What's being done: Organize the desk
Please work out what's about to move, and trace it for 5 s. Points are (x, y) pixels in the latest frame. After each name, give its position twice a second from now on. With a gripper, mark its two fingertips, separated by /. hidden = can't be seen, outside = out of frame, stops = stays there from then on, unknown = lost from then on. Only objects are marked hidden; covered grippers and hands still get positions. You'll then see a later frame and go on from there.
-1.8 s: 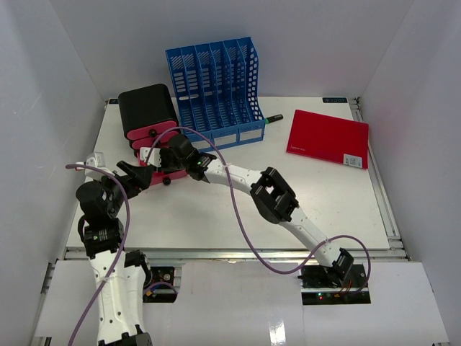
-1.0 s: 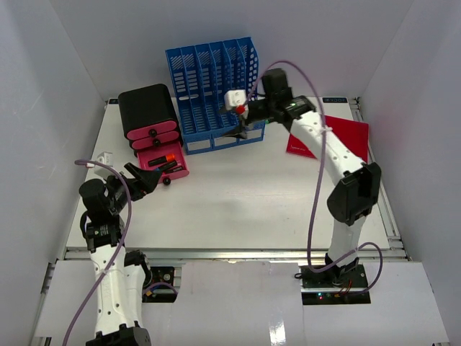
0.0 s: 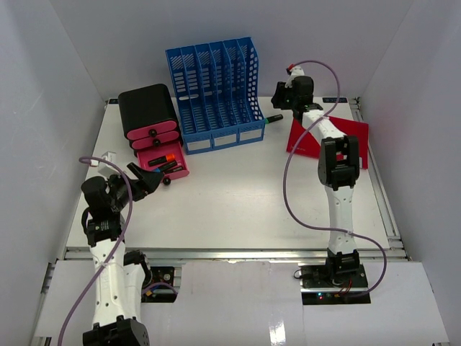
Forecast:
green highlighter: (273, 119) (273, 119) (273, 123) (273, 141) (273, 141) (273, 141) (273, 141) (273, 141) (275, 142) (263, 144) (203, 149)
robot's right gripper: (272, 100)/(280, 99) (267, 106)/(275, 106) (268, 112)/(275, 111) (269, 123)/(275, 122) (273, 119)/(280, 118) (272, 130)/(282, 127) (267, 141)/(282, 141) (269, 140)/(283, 141) (273, 140)/(280, 140) (276, 143)/(282, 143) (209, 153)/(210, 146)

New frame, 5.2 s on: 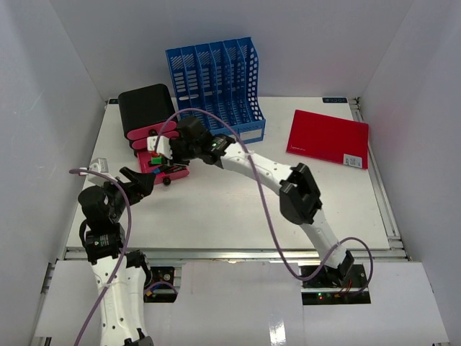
green highlighter: (164, 160) (164, 168) (163, 169) (163, 169) (163, 169) (163, 169) (164, 167) (164, 163) (163, 160) stops
pink drawer with black knob: (163, 164) (163, 164) (163, 164) (163, 164) (163, 164) (163, 164) (164, 162) (164, 159) (162, 156) stops
robot's left gripper: (136, 181)/(153, 173) (131, 186)/(148, 176) (133, 186)/(149, 176) (156, 191)/(160, 185) (166, 196)/(166, 193) (169, 194)/(169, 192) (168, 185)/(169, 182) (165, 183)/(166, 177) (158, 174)/(158, 167) (156, 167)/(156, 160) (162, 177)/(162, 175)
robot's right gripper: (167, 163)/(167, 156) (160, 159)/(161, 151) (162, 162)/(165, 142) (220, 153)/(218, 137) (255, 176)/(255, 167) (259, 175)/(258, 168) (260, 174)/(259, 167) (260, 174)/(260, 168) (263, 173)/(262, 166) stops

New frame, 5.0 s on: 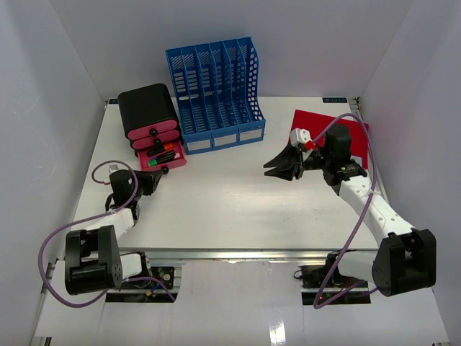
pink drawer with black knob: (161, 155) (161, 155) (160, 149) (157, 142) stops
red folder: (328, 139) (328, 139) (328, 139) (328, 139) (328, 139) (328, 139) (328, 141) (324, 146) (321, 152) (312, 166) (301, 177)
robot's left gripper: (160, 173)/(160, 171) (168, 182)/(169, 181) (168, 172)/(168, 167) (163, 162)/(164, 156) (163, 160)/(164, 154) (166, 173)/(171, 162) (154, 176)/(161, 166) (158, 177)/(164, 169) (183, 180)/(189, 176) (220, 180)/(228, 175) (259, 180)/(270, 170)
robot's right gripper: (263, 172)/(263, 166) (265, 171)/(265, 164) (266, 170)/(266, 164) (268, 169)/(268, 163) (270, 168)/(270, 162) (286, 168)/(294, 151) (300, 159)/(304, 142) (302, 152)/(303, 150) (300, 162)/(300, 160) (296, 179)/(296, 178) (292, 189)/(292, 188)

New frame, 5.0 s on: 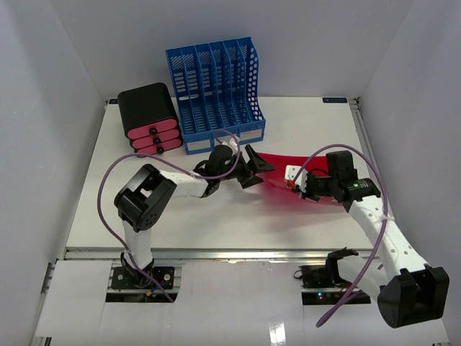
red folder: (300, 177) (300, 178) (300, 178) (318, 163) (333, 138) (328, 133) (326, 132) (315, 128) (287, 103) (277, 84) (259, 53)
robot's left gripper: (263, 179)/(274, 168) (272, 173)/(274, 170) (277, 171)/(277, 171) (296, 149)/(296, 149) (306, 129)/(306, 129) (302, 125)/(302, 125) (295, 126)/(298, 121) (283, 111)/(292, 100) (223, 100)/(239, 95) (184, 146)/(204, 145) (170, 167)/(190, 165)
robot's right gripper: (291, 191)/(291, 190) (288, 195)/(289, 195) (289, 202)/(291, 186) (290, 203)/(294, 179) (301, 170)/(313, 147) (309, 156)/(319, 140) (311, 145)/(312, 144) (310, 135)/(310, 135) (303, 113)/(304, 112) (293, 75)/(293, 74) (281, 46)/(282, 46)

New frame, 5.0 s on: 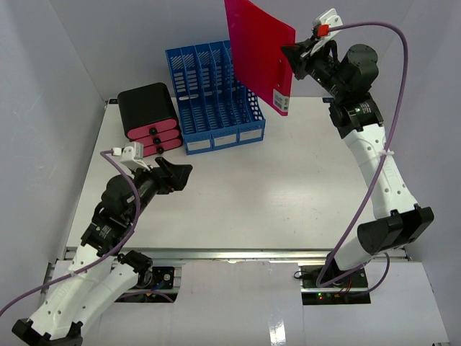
red folder: (259, 53) (258, 47) (263, 36) (263, 38) (259, 43) (253, 51) (248, 56) (247, 61) stops
robot's left gripper: (170, 167)/(191, 165) (170, 175)/(189, 172) (172, 175)/(191, 172) (172, 175)/(191, 172) (172, 175)/(191, 172) (172, 176)/(191, 173) (173, 176)/(192, 172) stops
robot's right gripper: (282, 46)/(283, 46) (280, 35)/(280, 35) (287, 25)/(287, 24) (286, 25)/(286, 25) (281, 30)/(282, 30) (269, 41)/(270, 41) (262, 51)/(263, 51) (259, 58)/(259, 58) (259, 57)/(259, 57) (258, 57)/(259, 57) (261, 64)/(261, 64)

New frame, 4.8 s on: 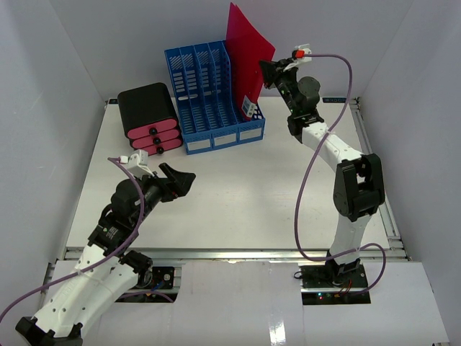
red folder: (248, 61) (250, 62) (248, 63) (246, 66) (246, 66) (244, 65) (242, 64) (241, 62) (241, 62) (240, 61) (237, 59)
robot's right gripper: (260, 61)/(260, 61) (262, 67)/(262, 67) (259, 75)/(259, 75) (256, 80)/(257, 79) (252, 80)/(256, 78) (249, 84)/(252, 83) (247, 79)/(249, 77) stops

